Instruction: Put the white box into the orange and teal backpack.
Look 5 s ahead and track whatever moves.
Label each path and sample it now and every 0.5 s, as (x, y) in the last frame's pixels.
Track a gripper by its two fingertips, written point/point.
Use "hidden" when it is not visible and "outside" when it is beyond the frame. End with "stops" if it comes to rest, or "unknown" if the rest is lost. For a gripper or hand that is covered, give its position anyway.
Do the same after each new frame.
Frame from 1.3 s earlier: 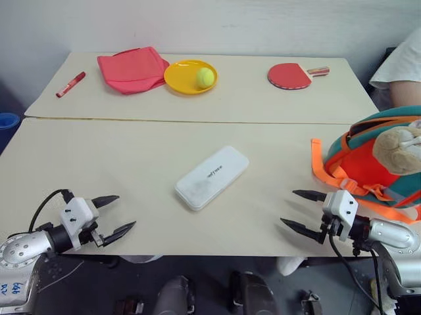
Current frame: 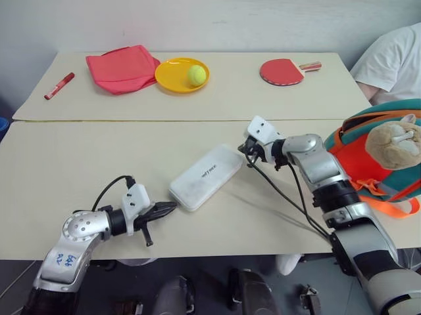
white box: (207, 178) (210, 187) (220, 199) (235, 207) (244, 210) (241, 209) (240, 209) (237, 210) (225, 189) (220, 190) (222, 202)
orange and teal backpack: (382, 154) (382, 154) (383, 156) (388, 162) (390, 165) (386, 163) (388, 165) (389, 166) (390, 166) (388, 162) (384, 158)
beige plush keychain: (395, 144) (395, 145) (397, 147) (405, 153) (408, 156) (401, 153) (404, 155) (405, 156) (407, 157) (405, 154) (399, 149)
left gripper: (177, 206)/(176, 203) (173, 200)/(173, 197) (175, 203)/(175, 199) (178, 211)/(177, 206) (178, 215)/(175, 212) (191, 209)/(187, 211) (210, 205)/(205, 212) (220, 205)/(215, 211) (207, 188)/(203, 193) (199, 192)/(195, 197) (200, 206)/(196, 209)
right gripper: (237, 150)/(239, 147) (245, 180)/(246, 177) (262, 206)/(262, 202) (281, 216)/(282, 212) (299, 219)/(299, 217) (298, 213)/(299, 211) (284, 210)/(285, 207) (277, 211)/(277, 208) (286, 225)/(293, 215) (350, 236)/(362, 224) (404, 205)/(418, 196)

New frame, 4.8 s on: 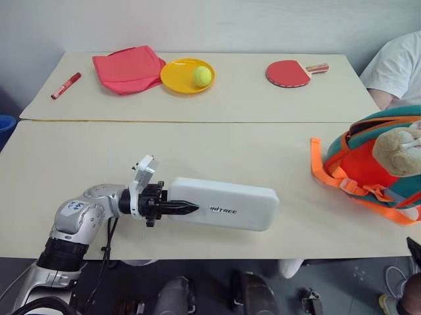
white box: (222, 204) (216, 198) (195, 190) (164, 175) (157, 157) (192, 157) (227, 157) hidden hidden hidden hidden
orange and teal backpack: (385, 159) (381, 155) (363, 151) (320, 156) (290, 169) (295, 170) (300, 172) (298, 170) (295, 168) (292, 165) (292, 170)
beige plush keychain: (401, 150) (380, 135) (326, 112) (269, 128) (245, 163) (257, 171) (269, 180) (259, 171) (249, 163) (250, 152) (203, 136)
left gripper: (199, 207)/(196, 211) (195, 202)/(192, 206) (177, 195)/(174, 199) (147, 180)/(144, 184) (140, 164)/(138, 163) (176, 164)/(173, 155) (211, 164)/(208, 147) (222, 166)/(222, 142) (208, 169)/(210, 138) (240, 174)/(242, 133) (195, 145)/(195, 131)
right gripper: (407, 238)/(420, 228) (378, 181)/(391, 173) (310, 165)/(320, 160) (267, 177)/(273, 172) (273, 207)/(278, 201) (277, 207)/(282, 201) (282, 207)/(286, 201) (277, 202)/(282, 197) (269, 198)/(274, 194) (262, 195)/(266, 190) (268, 202)/(272, 197)

